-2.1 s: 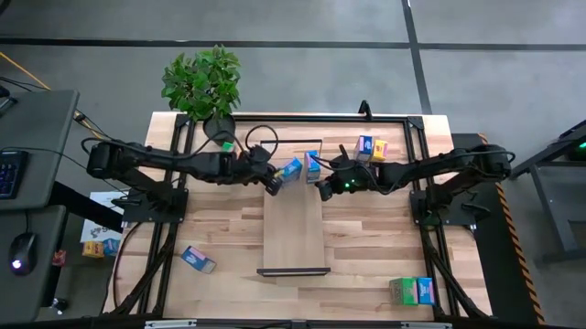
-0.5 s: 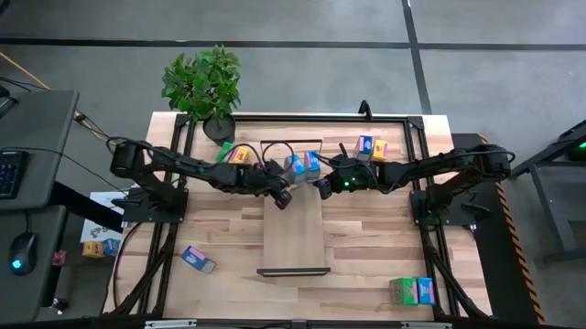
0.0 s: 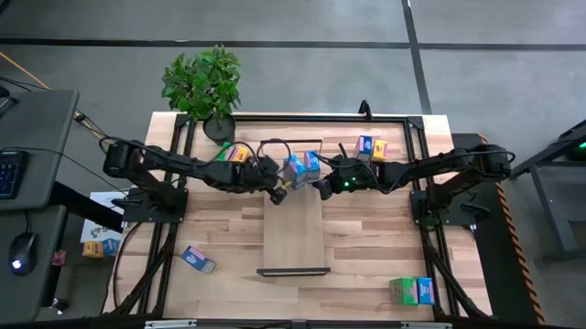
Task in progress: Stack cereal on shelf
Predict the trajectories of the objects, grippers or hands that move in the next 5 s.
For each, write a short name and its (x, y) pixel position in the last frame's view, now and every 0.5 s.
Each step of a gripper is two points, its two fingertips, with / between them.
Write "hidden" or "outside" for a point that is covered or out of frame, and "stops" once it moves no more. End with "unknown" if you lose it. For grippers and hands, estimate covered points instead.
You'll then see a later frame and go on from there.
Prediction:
robot's left gripper: (278, 177)/(278, 177) (286, 176)/(286, 176) (288, 165)/(288, 165) (285, 170)/(285, 170) (277, 173)/(277, 173) (256, 150)/(256, 150) (259, 155)/(259, 155) stops
robot's right gripper: (312, 185)/(312, 185) (312, 185)/(312, 185) (311, 184)/(311, 184) (311, 184)/(311, 184) (314, 185)/(314, 185) (338, 143)/(341, 141) (367, 146)/(384, 148) (373, 142)/(394, 142) (375, 141)/(396, 144) (373, 145)/(393, 148) (374, 149)/(392, 152)

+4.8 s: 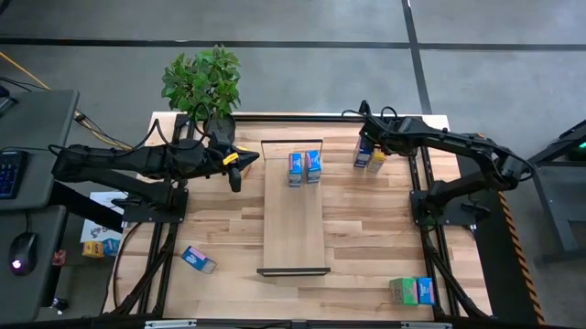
yellow cereal box: (377, 155) (377, 155) (379, 154) (380, 154) hidden hidden hidden hidden (315, 196) stops
robot's right gripper: (374, 145)/(394, 149) (374, 152)/(388, 154) (383, 150)/(392, 149) (378, 152)/(385, 149) (338, 211)/(345, 207) (318, 193)/(327, 190) (315, 195)/(324, 192) (313, 194)/(322, 192) (307, 193)/(323, 190) (306, 187)/(322, 180) (345, 200)/(351, 192)

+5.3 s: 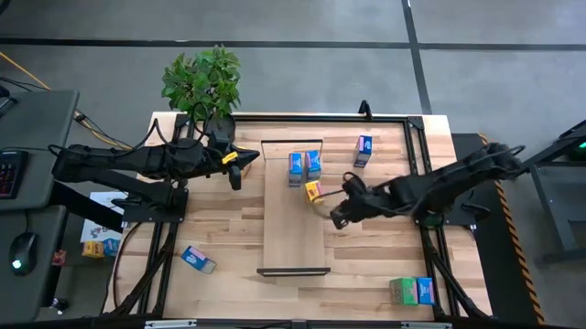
potted green plant: (204, 90) (204, 90) (204, 90) (204, 90) (204, 90) (204, 90) (204, 90) (205, 90) (211, 91) (212, 91) (216, 94)
robot's left gripper: (259, 153)/(259, 153) (260, 151)/(260, 151) (260, 150)/(260, 150) (259, 150)/(259, 150) (251, 151)/(251, 151) (249, 146)/(249, 146) (248, 138)/(250, 141) (235, 141)/(247, 148) (234, 151)/(246, 158) stops
robot's right gripper: (335, 207)/(336, 207) (325, 204)/(325, 204) (322, 207)/(322, 207) (338, 205)/(338, 205) (355, 173)/(356, 173) (345, 150)/(349, 147) (340, 157)/(345, 148) stops

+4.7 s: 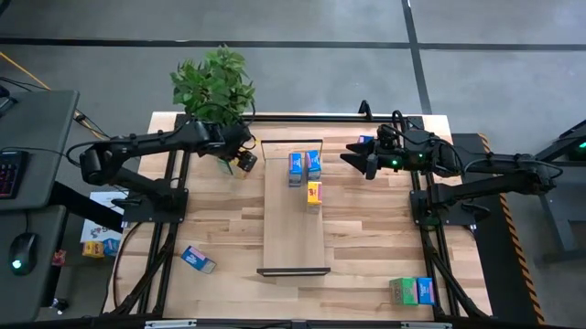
yellow cereal box: (240, 163) (240, 163) (242, 160) (244, 179) (243, 199) (250, 207) (266, 203) (278, 197) (284, 199) stops
robot's left gripper: (234, 151)/(247, 159) (237, 154)/(245, 160) (239, 156)/(243, 158) (237, 171)/(240, 173) (233, 183)/(234, 185) (236, 197)/(236, 199) (254, 185)/(255, 189) (275, 194)/(274, 200) (279, 199)/(279, 205) (283, 196)/(282, 204) (281, 195)/(281, 208)

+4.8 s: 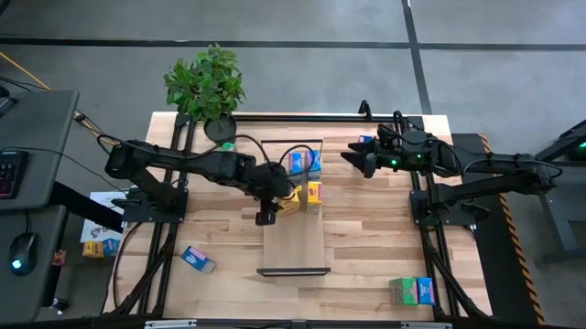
robot's left gripper: (283, 196)/(282, 208) (276, 183)/(275, 196) (268, 188)/(268, 189) (278, 193)/(278, 193) (275, 206)/(275, 206) (277, 212)/(277, 212) (277, 212)/(277, 213) (281, 218)/(281, 218) (282, 206)/(282, 206) (282, 204)/(282, 204) (283, 213)/(283, 213)

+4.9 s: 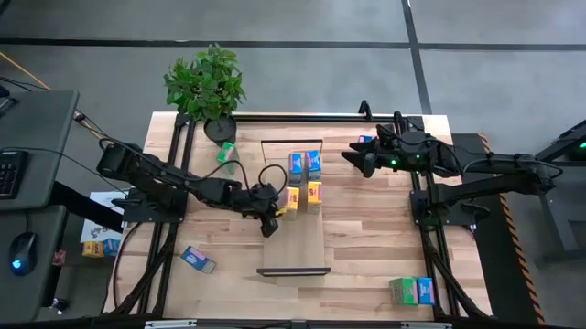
robot's left gripper: (281, 214)/(281, 214) (286, 204)/(286, 204) (274, 194)/(274, 194) (254, 157)/(254, 157) (247, 157)/(247, 157) stops
robot's right gripper: (341, 153)/(349, 146) (341, 153)/(349, 146) (341, 153)/(349, 146) (341, 151)/(349, 145) (341, 151)/(349, 145) (345, 146)/(358, 144) (359, 141)/(378, 136) (369, 179)/(385, 171) (414, 268)/(426, 254) (435, 300)/(439, 278) (435, 302)/(433, 283)

